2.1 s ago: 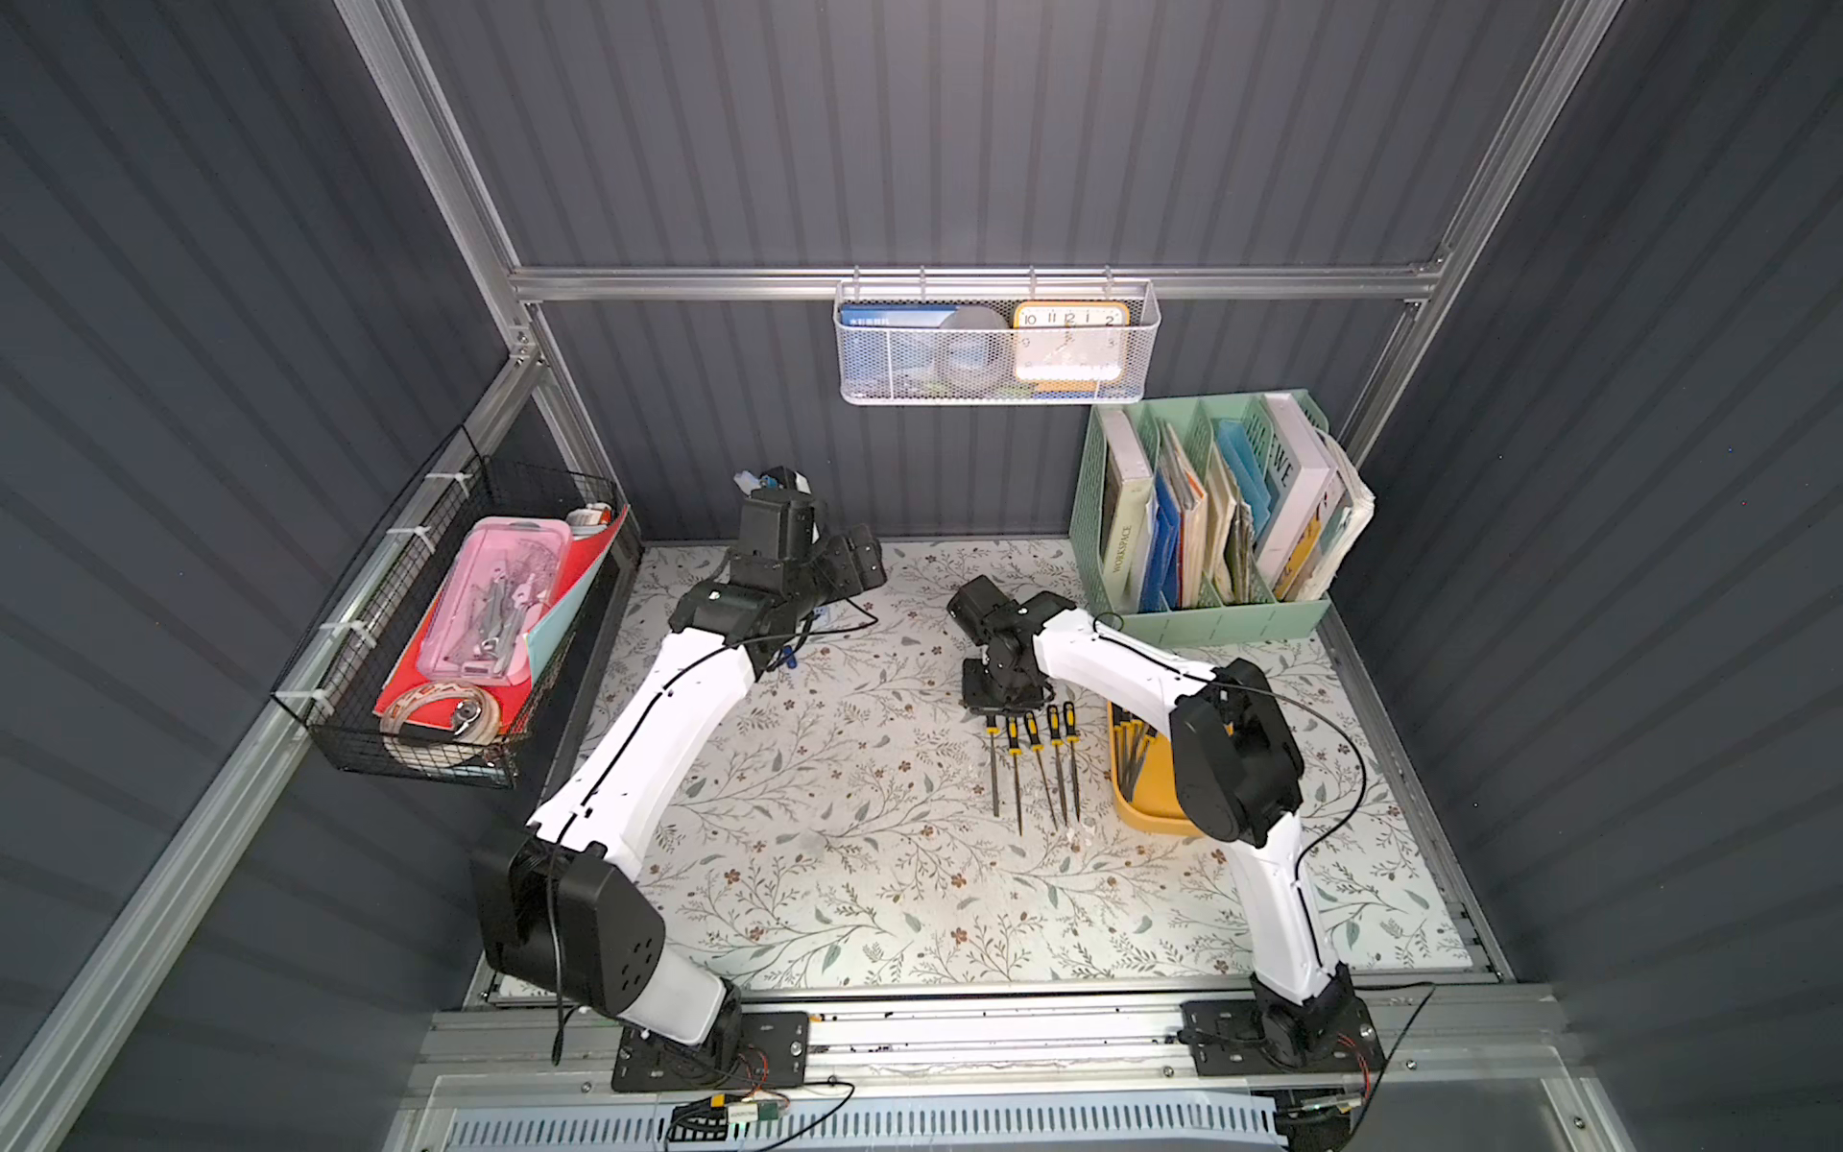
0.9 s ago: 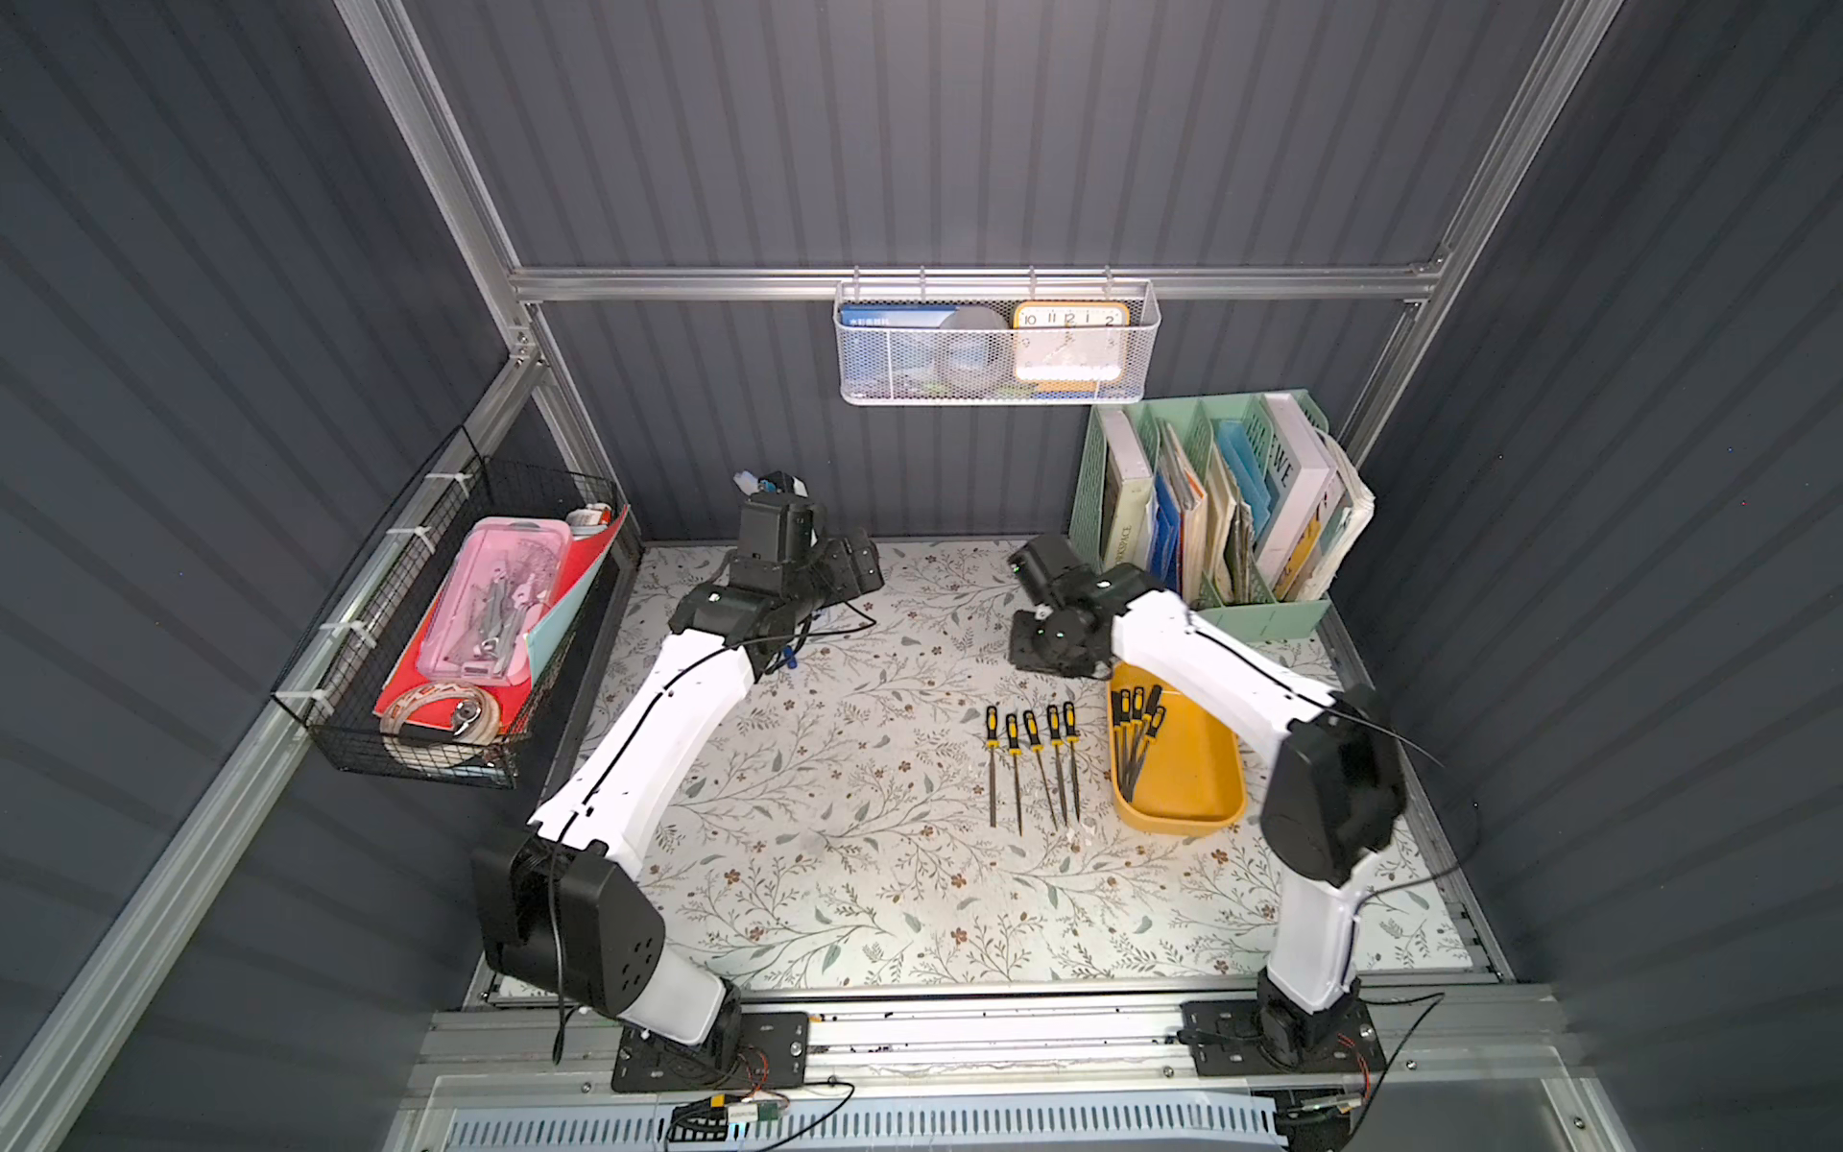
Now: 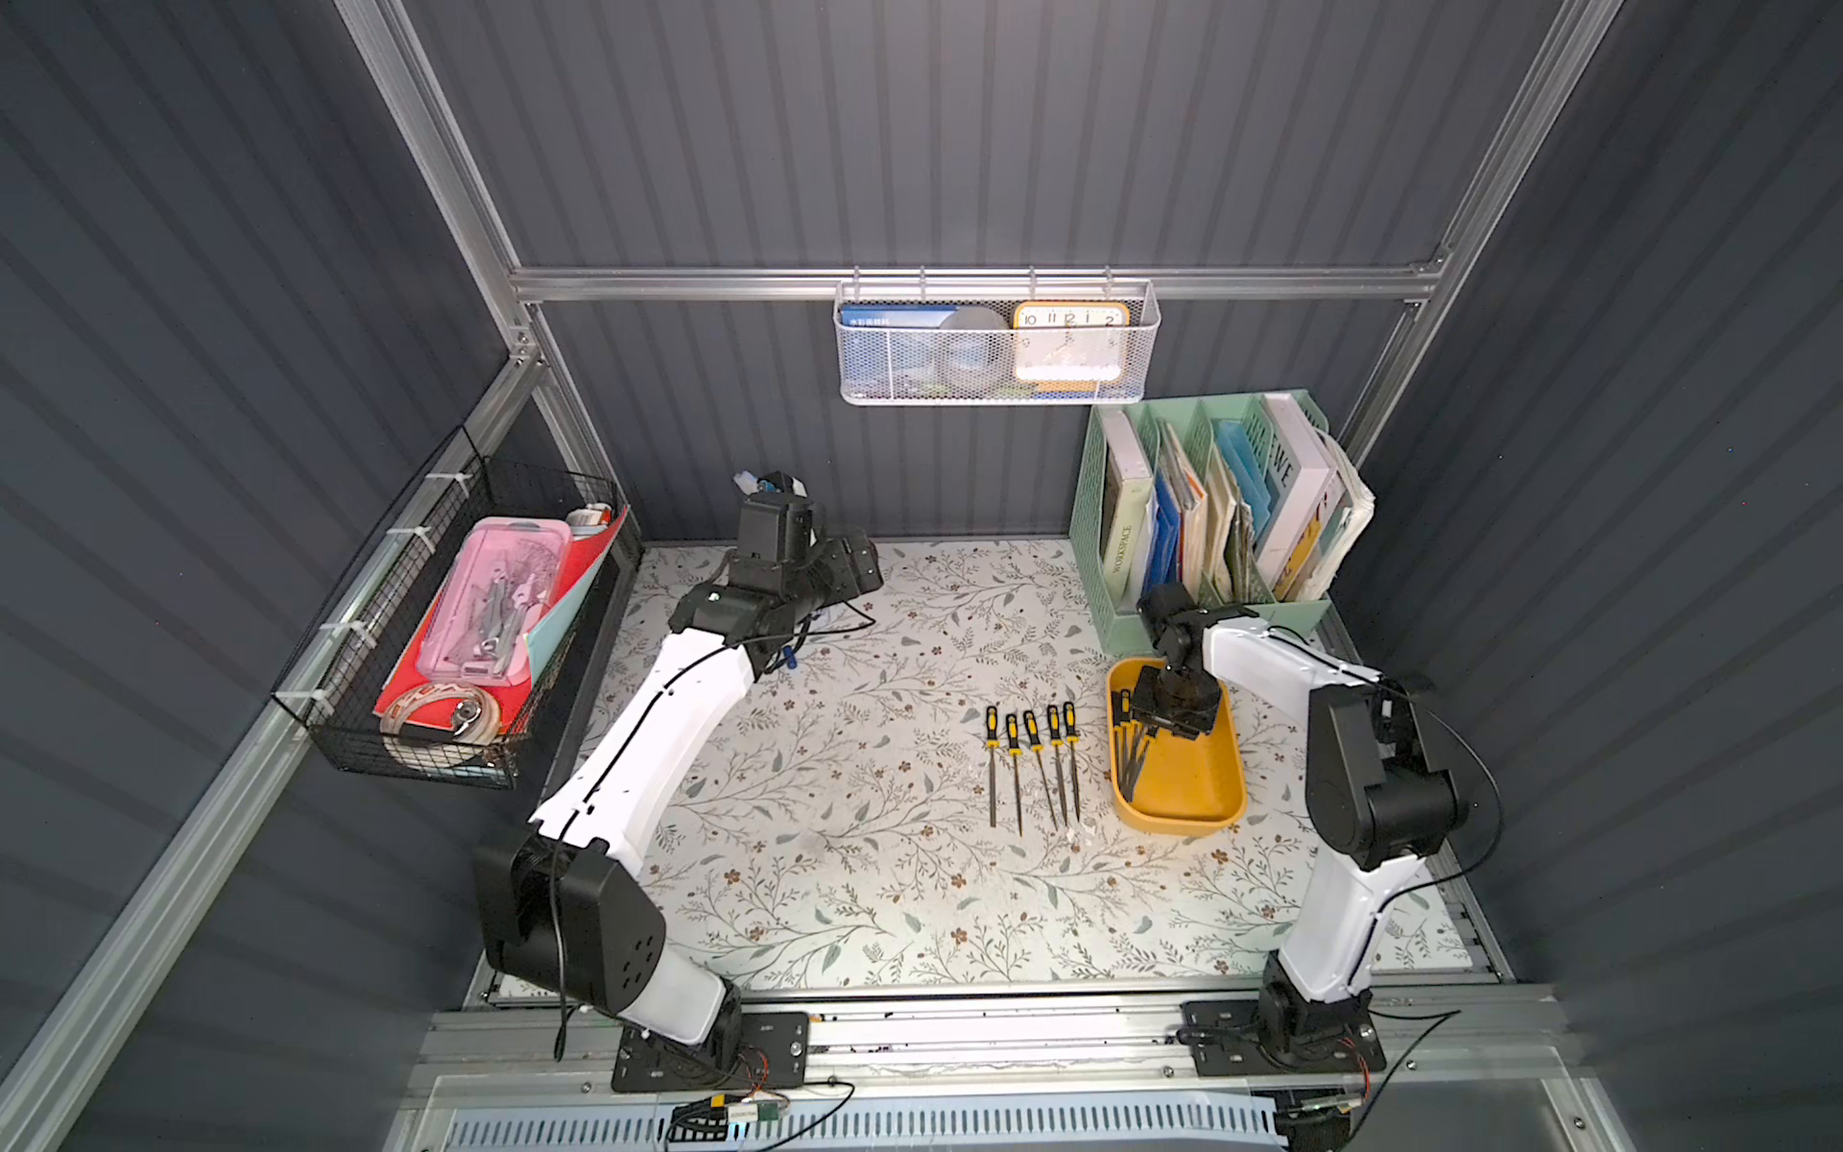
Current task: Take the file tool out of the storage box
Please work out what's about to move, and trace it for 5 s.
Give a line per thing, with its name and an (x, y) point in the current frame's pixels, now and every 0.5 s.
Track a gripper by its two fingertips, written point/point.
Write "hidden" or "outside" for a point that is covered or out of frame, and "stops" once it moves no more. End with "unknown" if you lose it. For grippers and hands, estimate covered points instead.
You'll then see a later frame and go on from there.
file with black and yellow handle: (1137, 746) (1144, 748) (1142, 731) (1025, 734) (966, 754) stops
right gripper: (1137, 717)/(1161, 723) (1144, 721)/(1158, 725) (1144, 698)/(1156, 701) (1020, 699)/(1032, 700) (957, 721)/(971, 721) (954, 731)/(972, 731) (972, 689)/(996, 693) (1110, 658)/(1133, 668) (1152, 696)/(1174, 706) stops

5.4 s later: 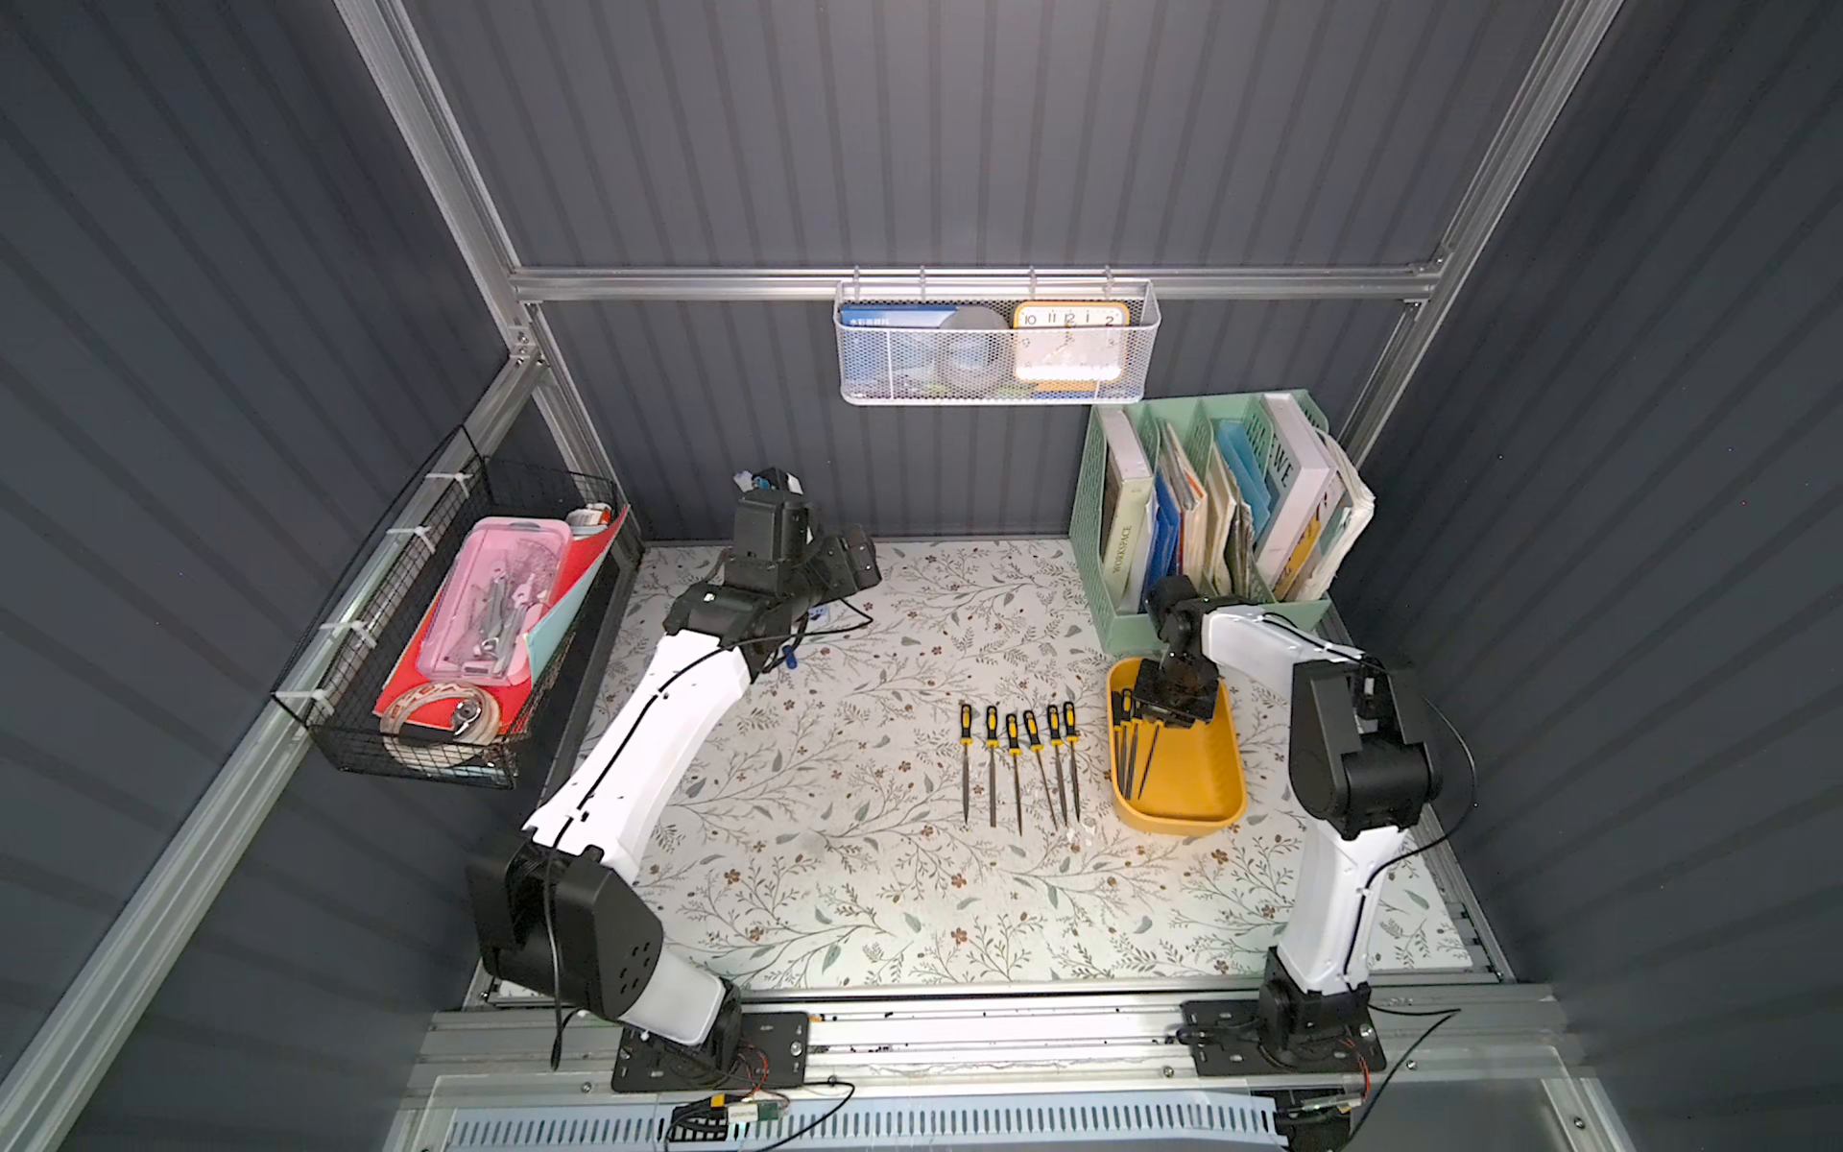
file with black and yellow handle: (1152, 743) (1155, 740) (1155, 740) (1103, 706) (1064, 689) (1024, 672) (1017, 666) (975, 670) (955, 714) (949, 748) (950, 752)
left gripper: (878, 579)/(870, 539) (878, 579)/(870, 539) (878, 579)/(870, 539) (890, 579)/(884, 541) (951, 623)/(947, 594) (1013, 668)/(1010, 646) (1021, 672)/(1020, 661) (978, 683)/(976, 674) (959, 725)/(953, 720) (954, 756)/(945, 753) (960, 756)/(945, 752)
right gripper: (1152, 711)/(1166, 714) (1158, 694)/(1169, 697) (1158, 697)/(1169, 700) (1106, 651)/(1117, 654) (1069, 634)/(1079, 638) (1033, 617)/(1041, 622) (1023, 611)/(1032, 617) (1043, 599)/(1061, 609) (1081, 616)/(1101, 627) (1112, 633)/(1132, 646) (1126, 646)/(1147, 660)

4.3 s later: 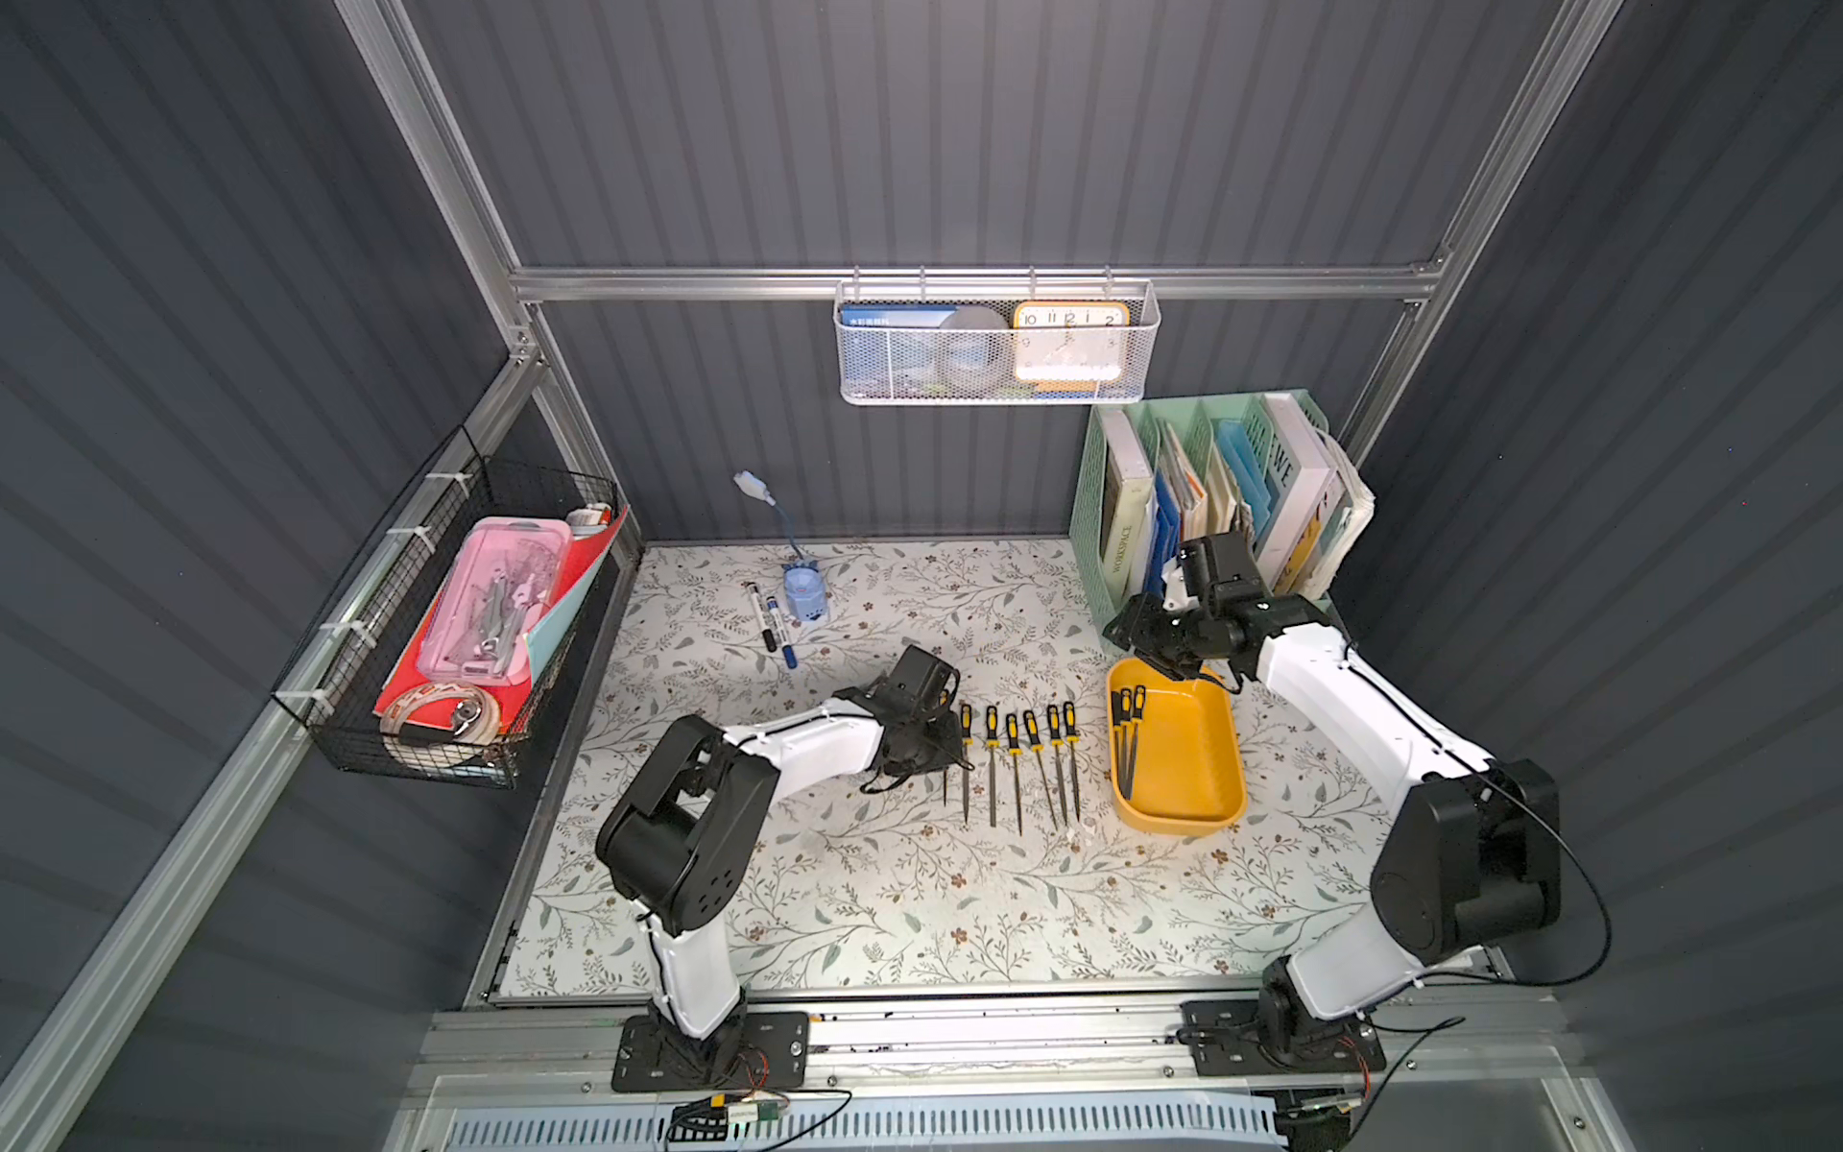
file with black and yellow handle: (1132, 743) (1132, 743) (1132, 743) (1132, 743) (1132, 743) (1134, 743) (1139, 743) (1131, 692) (1070, 699) (997, 722) (933, 744)
left gripper: (953, 755)/(945, 752) (956, 757)/(945, 755) (965, 755)/(945, 749) (988, 662)/(979, 628) (968, 654)/(959, 619) (960, 651)/(952, 617) (961, 642)/(953, 607) (960, 635)/(951, 598) (942, 639)/(933, 601) (920, 645)/(911, 608) (901, 651)/(893, 614)
right gripper: (1106, 631)/(1126, 642) (1120, 636)/(1140, 651) (1135, 660)/(1158, 674) (1135, 683)/(1158, 694) (1132, 688)/(1155, 697) (1132, 696)/(1150, 702) (1136, 702)/(1151, 705) (1126, 654)/(1138, 657) (1064, 660)/(1076, 662) (991, 683)/(1002, 684) (928, 703)/(940, 703)

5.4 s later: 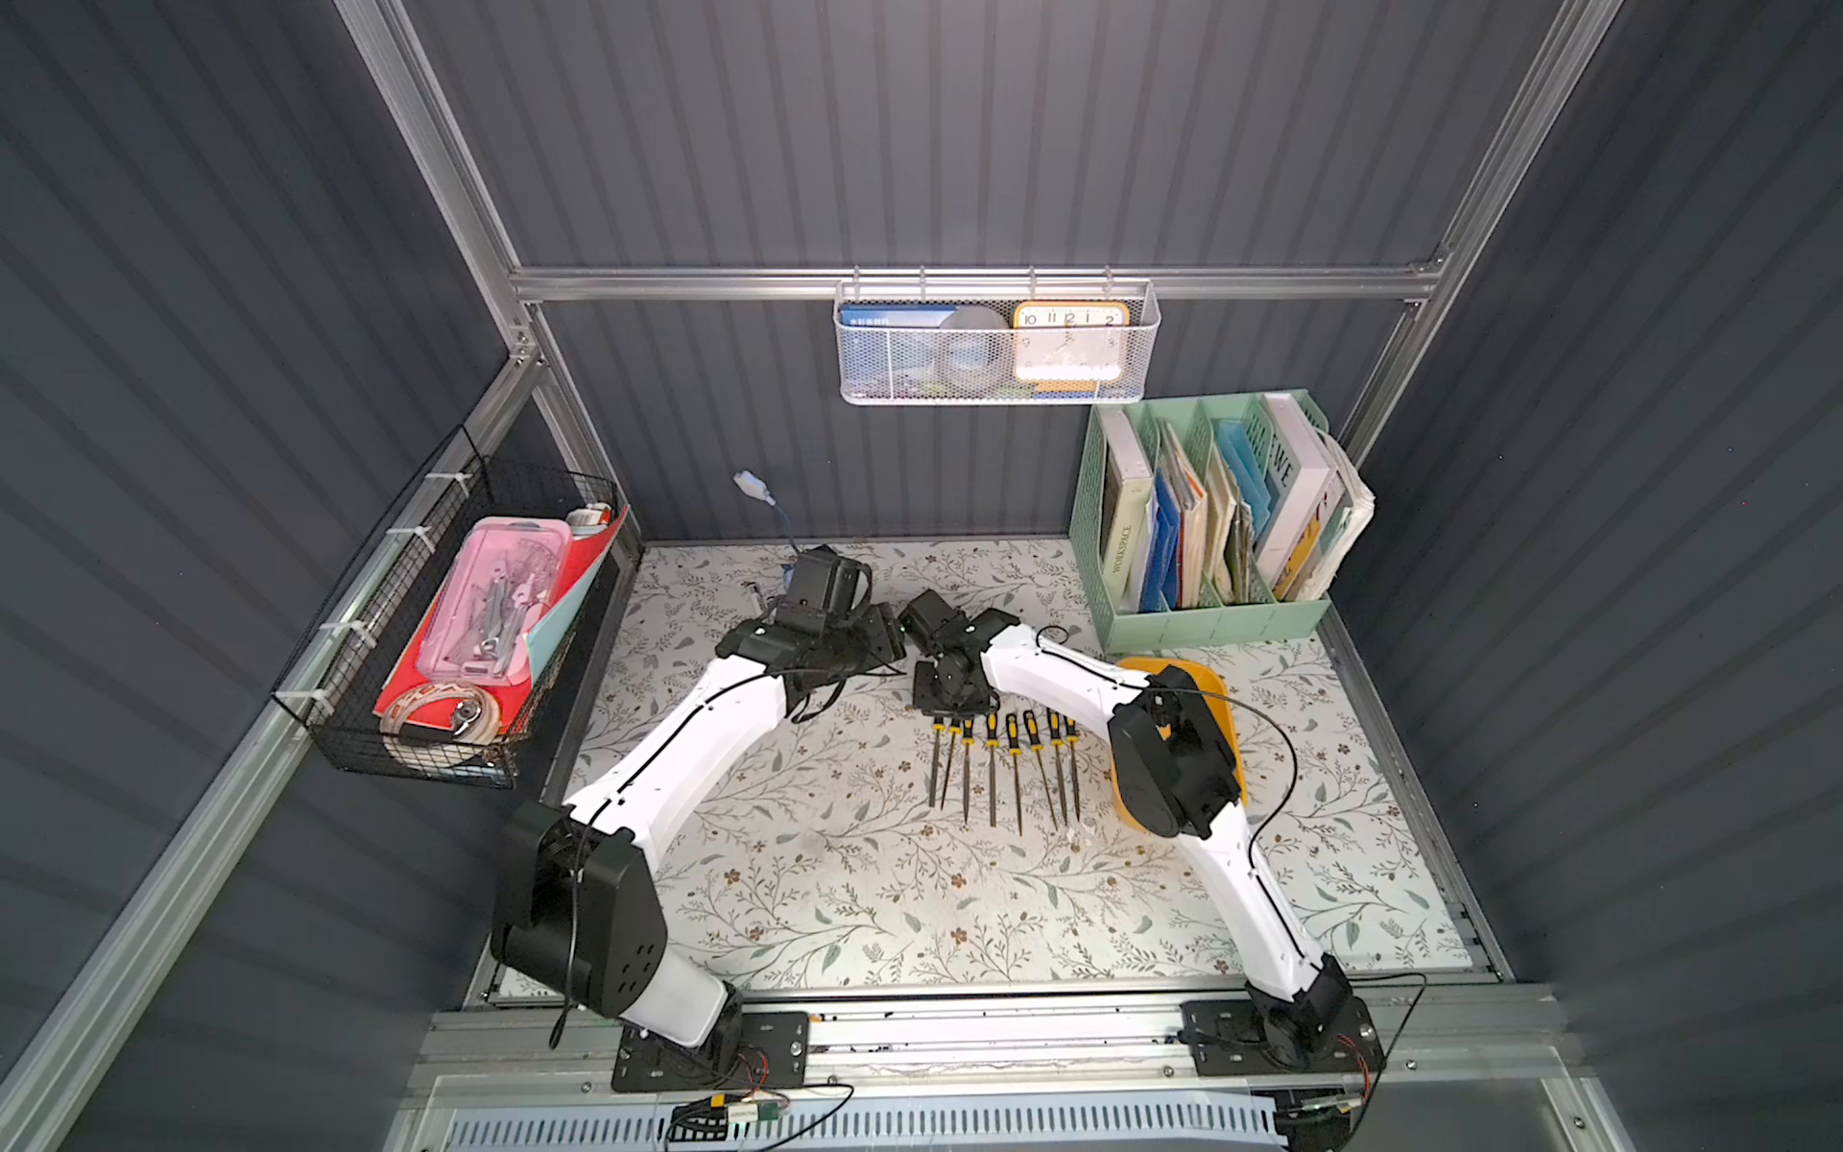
file with black and yellow handle: hidden (1123, 743) (1123, 743) (1123, 743) (1124, 743) (1137, 744) (1075, 683) (907, 729) (912, 745) stops
left gripper: (901, 654)/(893, 616) (913, 625)/(904, 588) (918, 633)/(909, 598) (924, 620)/(916, 586) (924, 616)/(916, 582) (924, 616)/(915, 581) (911, 611)/(902, 576) (878, 613)/(867, 579) stops
right gripper: (930, 708)/(947, 708) (942, 674)/(965, 680) (1119, 669)/(1140, 680) (1131, 689)/(1151, 700) (1124, 698)/(1144, 706) (1134, 701)/(1148, 704) (1072, 634)/(1083, 637) (904, 683)/(916, 685) stops

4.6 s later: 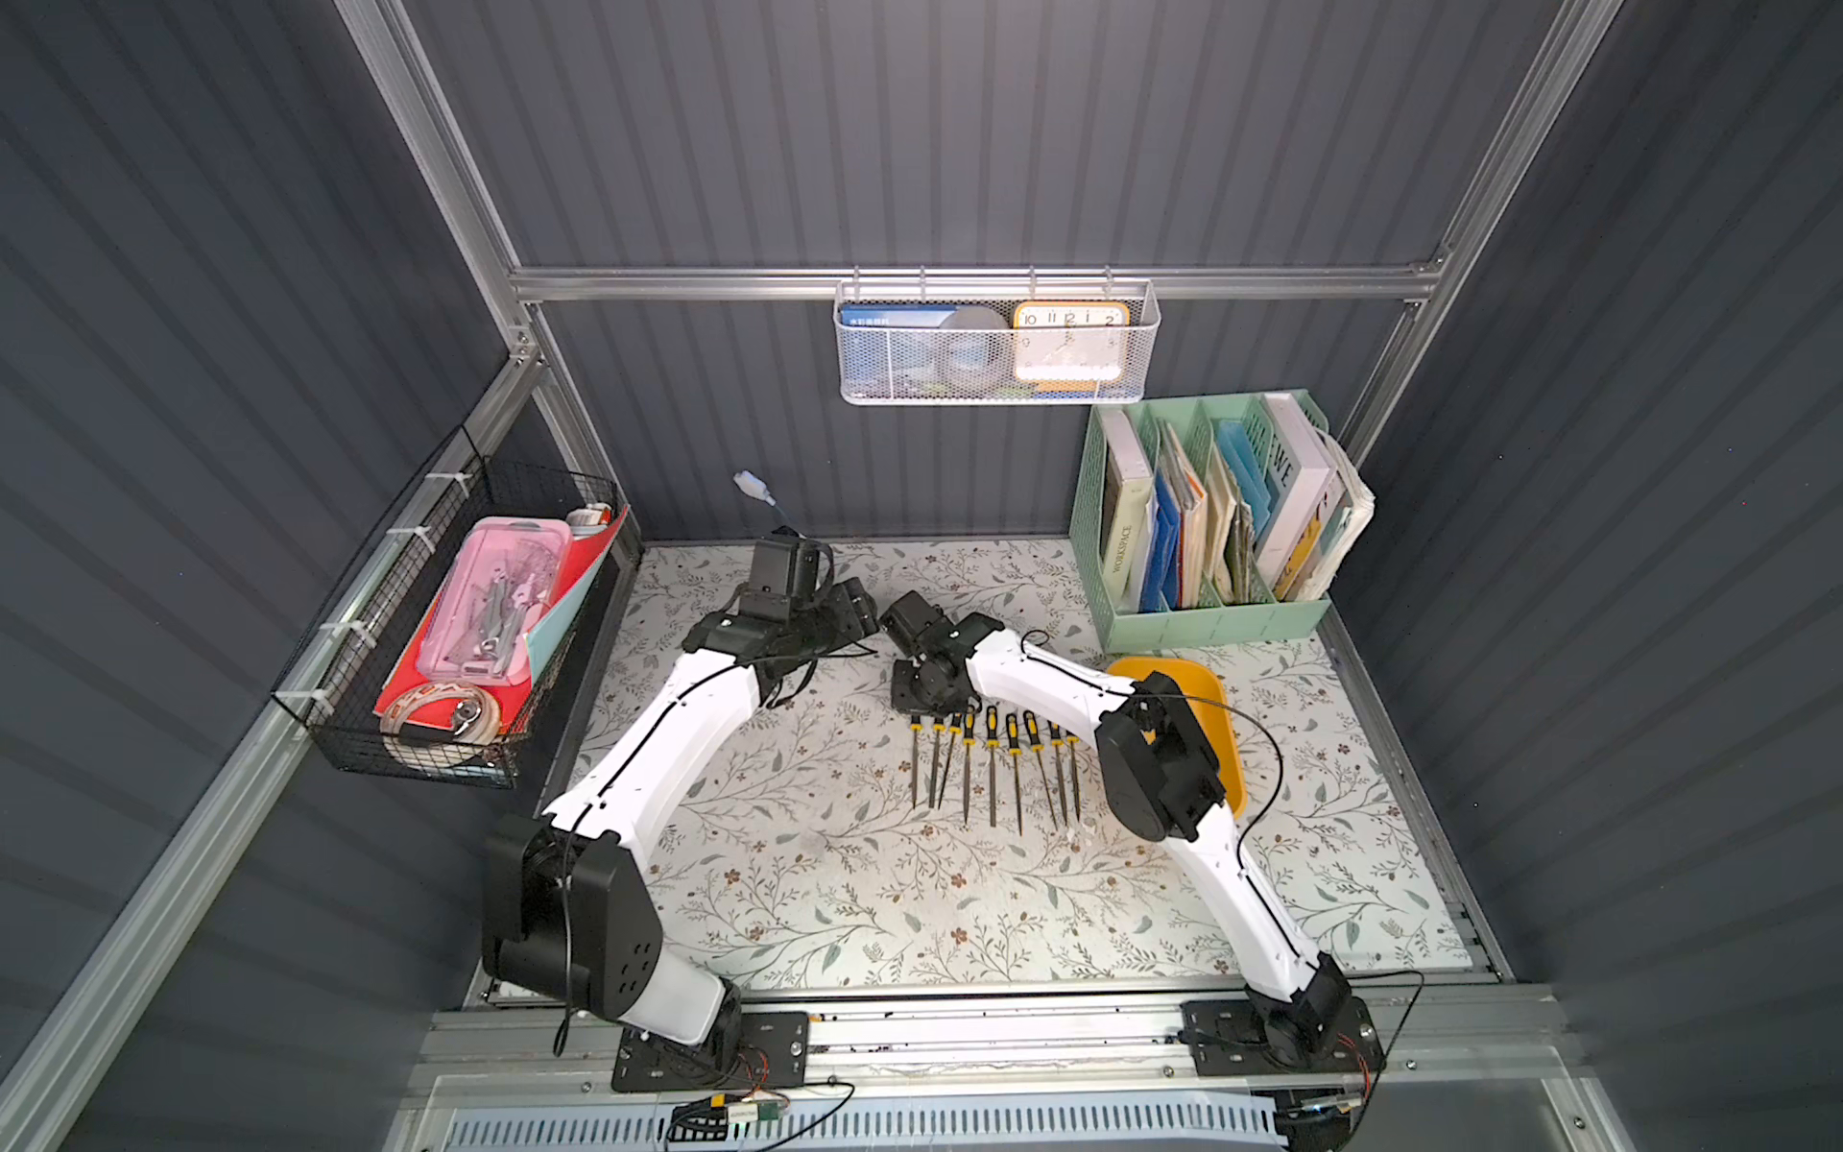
file with black and yellow handle: hidden hidden (1117, 749) (1117, 749) (1117, 749) (1127, 746) (1089, 659) (1021, 624) (998, 617) (956, 617) (887, 694)
left gripper: (875, 625)/(864, 590) (880, 617)/(868, 583) (886, 598)/(877, 564) (893, 596)/(881, 562) (893, 596)/(881, 562) (895, 596)/(884, 562) (958, 574)/(951, 557) (1033, 618)/(1028, 604) (1016, 610)/(1011, 599) (967, 615)/(964, 606) (893, 700)/(885, 695)
right gripper: (904, 708)/(921, 708) (940, 679)/(962, 683) (1111, 632)/(1131, 643) (1129, 696)/(1149, 707) (1114, 707)/(1134, 713) (1122, 711)/(1137, 714) (1091, 607)/(1100, 614) (1021, 564)/(1027, 573) (1011, 560)/(1019, 573) (1018, 557)/(1031, 586) (1065, 581)/(1094, 602)

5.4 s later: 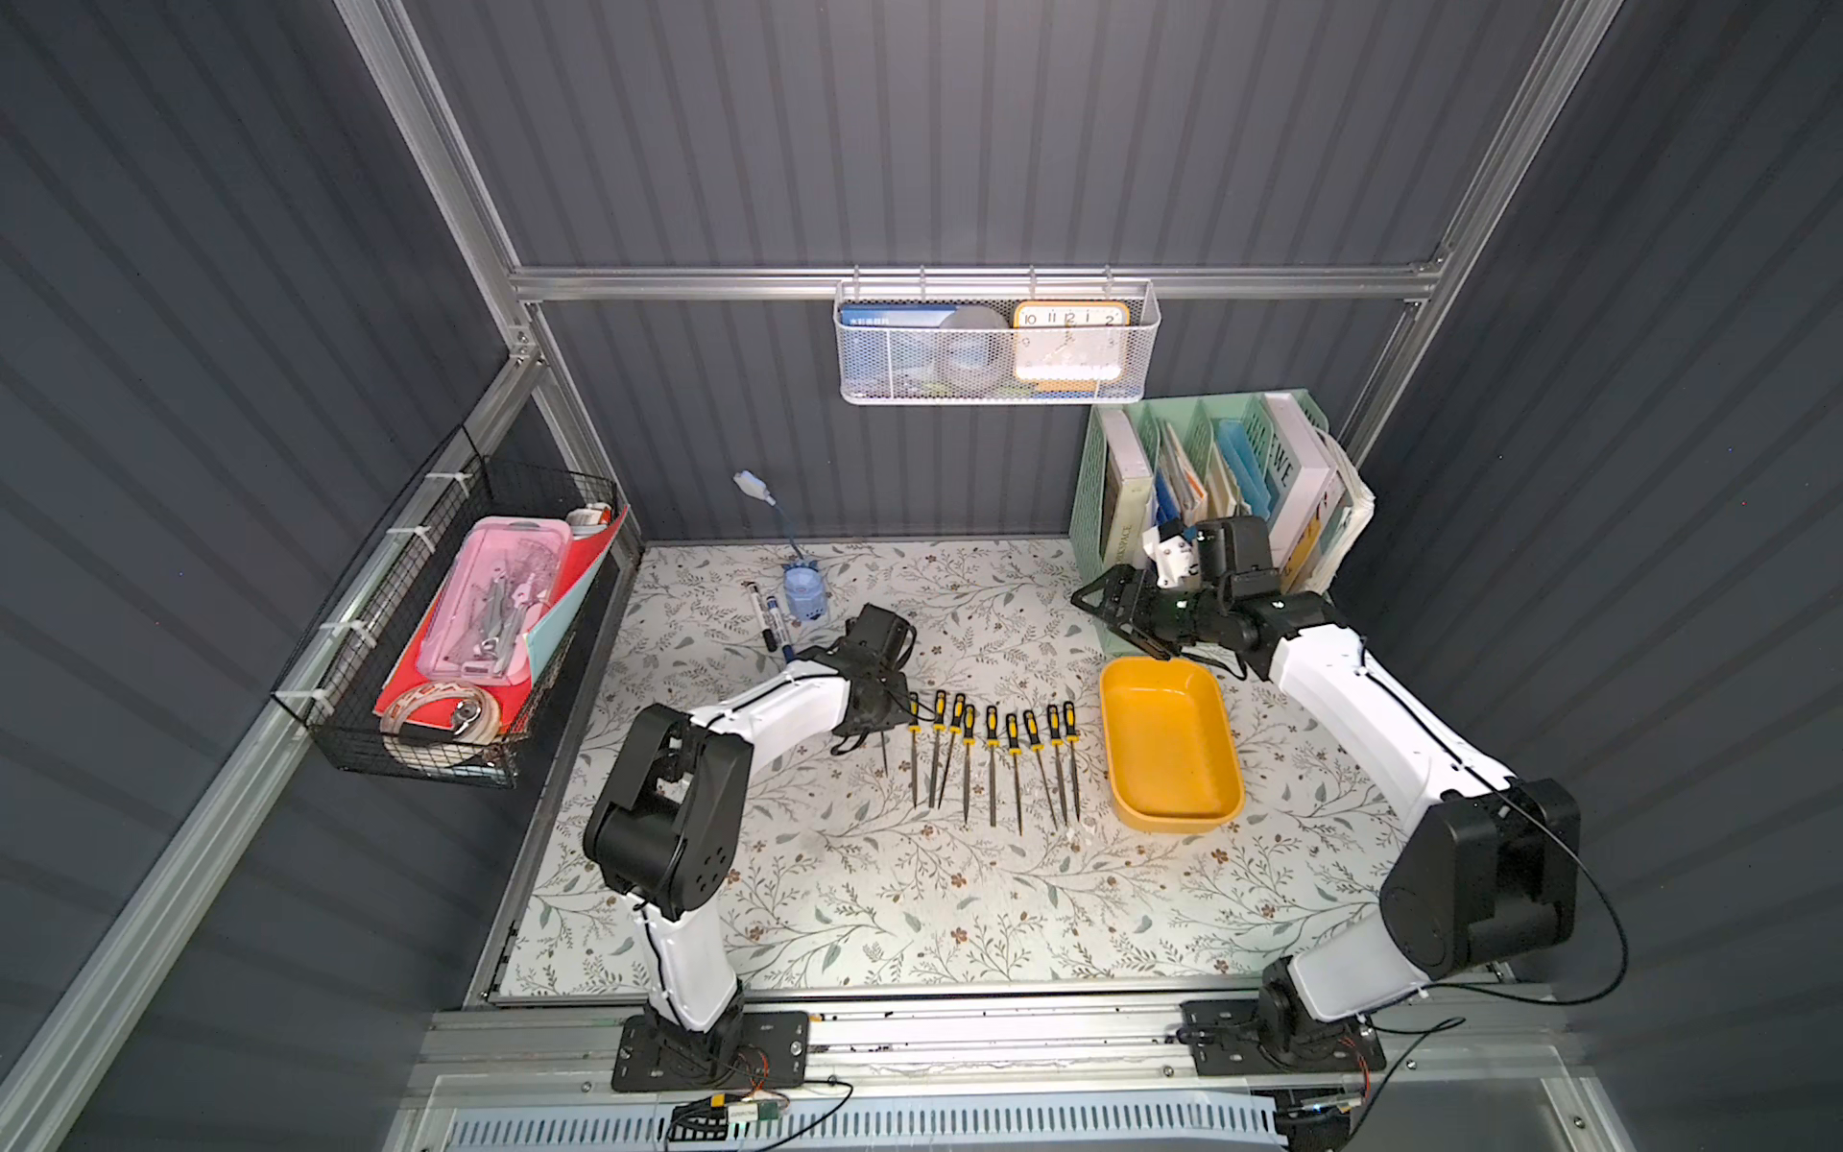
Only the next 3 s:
left gripper: (887, 723)/(878, 720) (893, 743)/(884, 740) (901, 746)/(890, 743) (913, 692)/(896, 673) (869, 631)/(856, 583) (786, 663)/(765, 607) (763, 665)/(740, 605)
right gripper: (1071, 596)/(1100, 616) (1077, 608)/(1106, 625) (1080, 613)/(1109, 631) (1097, 608)/(1123, 631) (1144, 642)/(1152, 680) (1176, 706)/(1169, 750) (1178, 691)/(1169, 732)

